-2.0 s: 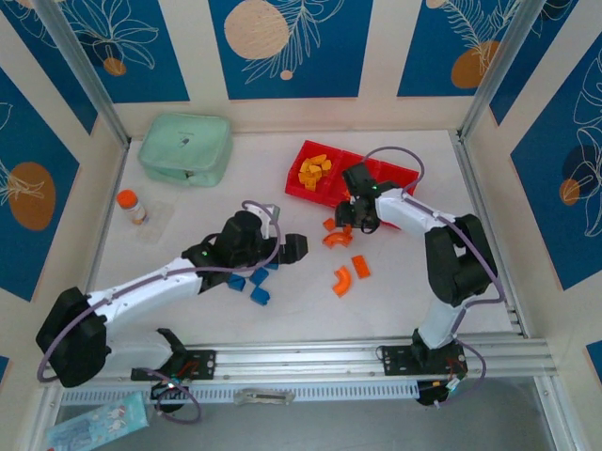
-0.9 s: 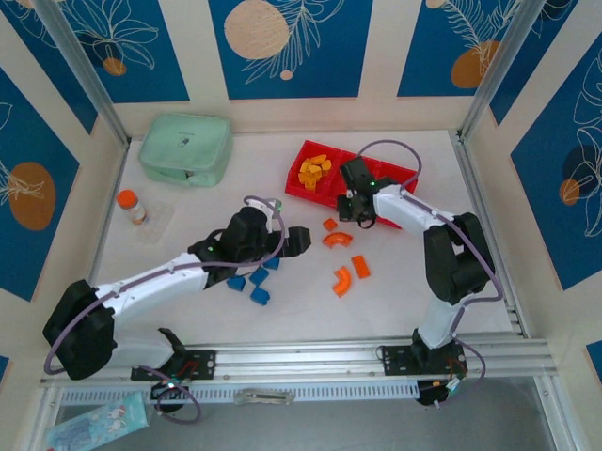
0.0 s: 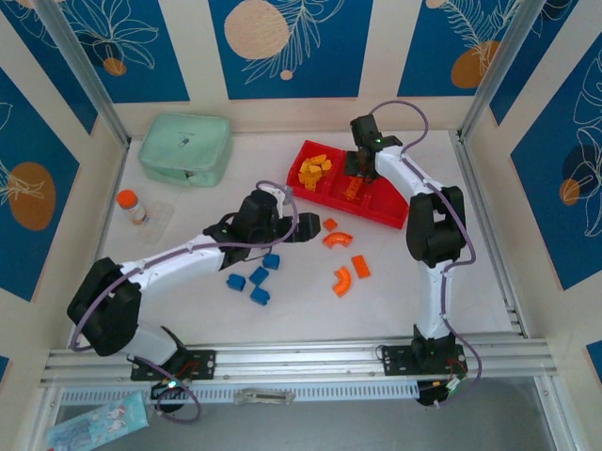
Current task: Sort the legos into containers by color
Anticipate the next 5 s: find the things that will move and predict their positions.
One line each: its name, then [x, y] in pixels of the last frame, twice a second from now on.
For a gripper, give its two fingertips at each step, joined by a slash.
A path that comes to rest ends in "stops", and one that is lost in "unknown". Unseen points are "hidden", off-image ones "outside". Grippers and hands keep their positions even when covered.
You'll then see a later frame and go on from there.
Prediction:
small orange square lego: [330, 225] [330, 225] [330, 225] [330, 225] [330, 225] hidden hidden hidden [354, 184] hidden [355, 183]
robot's left gripper: [289, 222]/[316, 222] [283, 232]/[309, 231] [265, 244]/[292, 243] [255, 245]/[283, 243] [256, 244]/[284, 242] [256, 244]/[284, 242] [263, 241]/[290, 240] [272, 235]/[299, 232] [272, 232]/[298, 229] [267, 237]/[292, 234] [261, 250]/[287, 247]
robot's right gripper: [352, 171]/[368, 172] [332, 186]/[353, 185] [322, 219]/[342, 215] [325, 227]/[344, 222] [325, 227]/[338, 223] [324, 228]/[332, 225] [331, 200]/[339, 199] [341, 173]/[352, 173] [338, 177]/[357, 177] [330, 212]/[353, 209] [335, 244]/[359, 239]

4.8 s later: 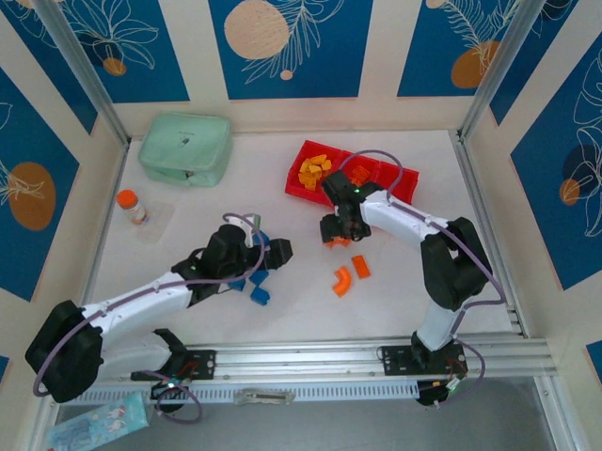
orange curved lego: [338, 240] [338, 240] [338, 240] [336, 236] [334, 232] [333, 229] [337, 202] [349, 177] stops
robot's left gripper: [263, 248]/[289, 245] [261, 251]/[286, 248] [261, 251]/[287, 248] [261, 253]/[287, 249] [264, 250]/[290, 248] [264, 250]/[290, 248] [267, 243]/[293, 241] [275, 232]/[301, 230] [276, 231]/[302, 228] [276, 240]/[300, 240] [283, 260]/[307, 262]
robot's right gripper: [332, 236]/[357, 232] [337, 248]/[362, 243] [340, 250]/[364, 244] [329, 236]/[354, 229] [327, 237]/[345, 233] [331, 238]/[343, 236] [333, 225]/[343, 223] [351, 176]/[360, 176] [344, 173]/[361, 174] [341, 210]/[364, 212] [351, 260]/[376, 260]

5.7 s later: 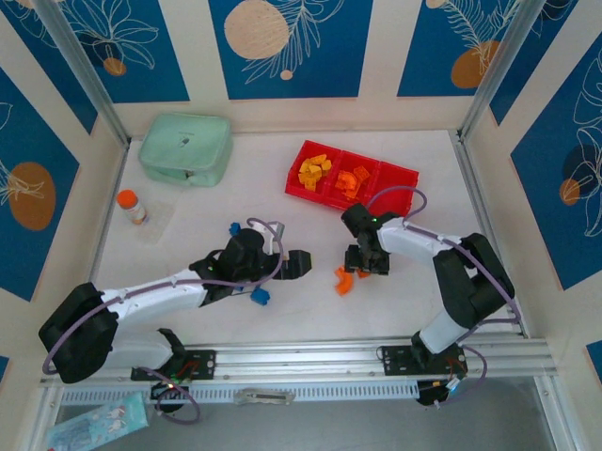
orange rectangular lego: [361, 267] [363, 267] [356, 242] hidden hidden hidden [340, 190] stops
orange curved lego: [344, 280] [342, 281] [341, 281] [341, 281] [341, 281] [341, 281] [341, 281] [341, 281] [342, 281] [342, 280] [341, 241]
robot's left gripper: [287, 259]/[311, 260] [286, 259]/[311, 259] [286, 255]/[311, 256] [280, 233]/[305, 231] [276, 230]/[301, 227] [269, 241]/[292, 239] [270, 263]/[294, 263] [270, 265]/[294, 263] [272, 265]/[296, 263] [272, 265]/[297, 263] [273, 254]/[299, 253]
robot's right gripper: [355, 270]/[376, 271] [359, 270]/[370, 271] [355, 250]/[365, 251] [346, 185]/[355, 186] [344, 176]/[364, 178] [338, 224]/[362, 223] [337, 269]/[363, 266] [332, 283]/[357, 283] [334, 283]/[352, 283] [339, 283]/[351, 283] [338, 247]/[349, 248]

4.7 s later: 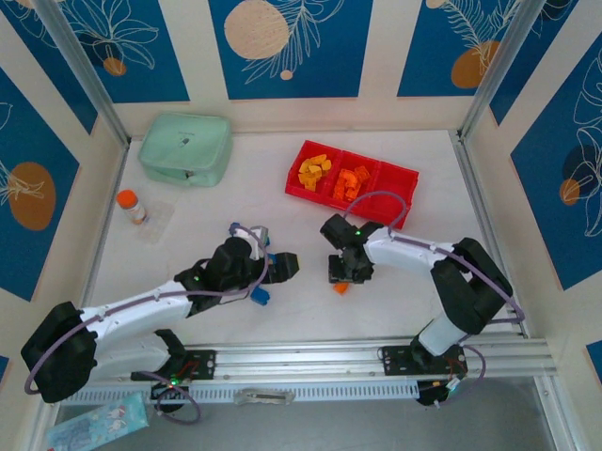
orange curved lego: [342, 278] [340, 216] [346, 187] hidden [348, 174] stops
blue lego brick: [271, 261] hidden [271, 261] [271, 261] [271, 261] [271, 261] [271, 261] [278, 268] [278, 270] [282, 272] [311, 248]
robot's left gripper: [272, 262]/[297, 260] [272, 245]/[298, 244] [268, 231]/[294, 226] [266, 228]/[292, 225] [236, 241]/[264, 240] [212, 261]/[242, 259] [209, 264]/[239, 262] [211, 264]/[241, 261] [212, 262]/[241, 260] [212, 263]/[242, 260] [227, 260]/[254, 257]
robot's right gripper: [339, 279]/[350, 279] [339, 217]/[350, 219] [350, 168]/[364, 171] [338, 169]/[359, 172] [300, 220]/[324, 219] [266, 250]/[295, 249] [261, 253]/[290, 253] [274, 263]/[295, 260] [272, 265]/[289, 263] [275, 267]/[289, 265] [300, 251]/[314, 251]

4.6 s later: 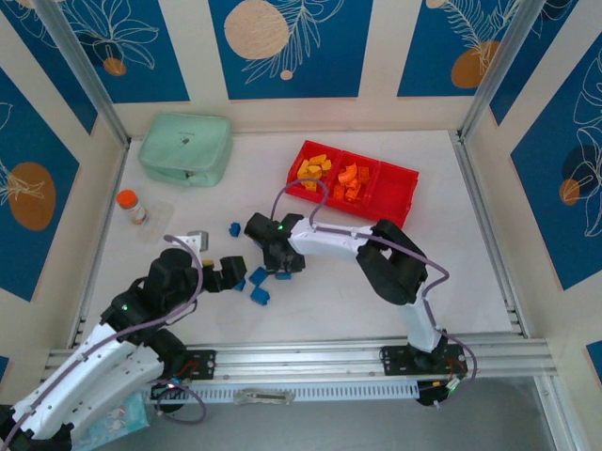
blue lego brick: [283, 272] [318, 241] [391, 195] [385, 193] [386, 193] [389, 193] [391, 193] [391, 193] [391, 193] hidden [390, 195]
blue lego brick: [262, 240] [262, 240] [262, 240] hidden hidden hidden [262, 240] [262, 240] [267, 240] hidden [385, 188]
robot's left gripper: [214, 262]/[242, 259] [231, 259]/[259, 256] [258, 248]/[284, 245] [267, 240]/[292, 237] [252, 239]/[278, 237] [219, 259]/[247, 256] [210, 268]/[239, 264] [210, 268]/[239, 264] [213, 267]/[242, 263] [230, 264]/[258, 261] [257, 254]/[283, 253]
robot's right gripper: [278, 268]/[291, 267] [313, 236]/[327, 237] [390, 192]/[402, 197] [388, 178]/[407, 186] [345, 184]/[369, 189] [275, 231]/[301, 226] [254, 239]/[274, 229] [255, 241]/[267, 233] [260, 240]/[268, 235] [298, 212]/[308, 209] [376, 184]/[386, 186]

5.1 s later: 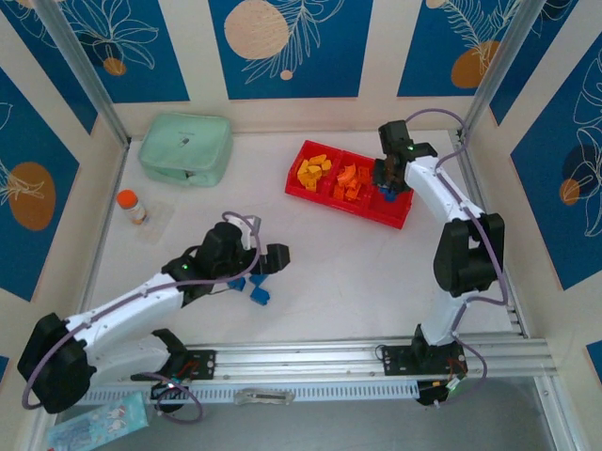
blue lego brick: [259, 276] [259, 276] [259, 276] [259, 276] [259, 276] [259, 276] [258, 278] [262, 273] [292, 249] [341, 215] [385, 192]
robot's left gripper: [262, 253]/[288, 253] [271, 248]/[297, 248] [267, 245]/[293, 245] [240, 255]/[267, 255] [206, 272]/[236, 269] [203, 276]/[233, 273] [203, 278]/[234, 274] [205, 276]/[235, 272] [219, 270]/[249, 268] [246, 258]/[275, 256] [262, 247]/[290, 245]
robot's right gripper: [382, 182]/[392, 185] [385, 182]/[398, 187] [369, 174]/[389, 180] [308, 211]/[334, 209] [263, 259]/[286, 249] [252, 282]/[272, 266] [251, 281]/[269, 266] [257, 276]/[269, 266] [277, 252]/[290, 246] [343, 207]/[357, 208] [387, 177]/[401, 181]

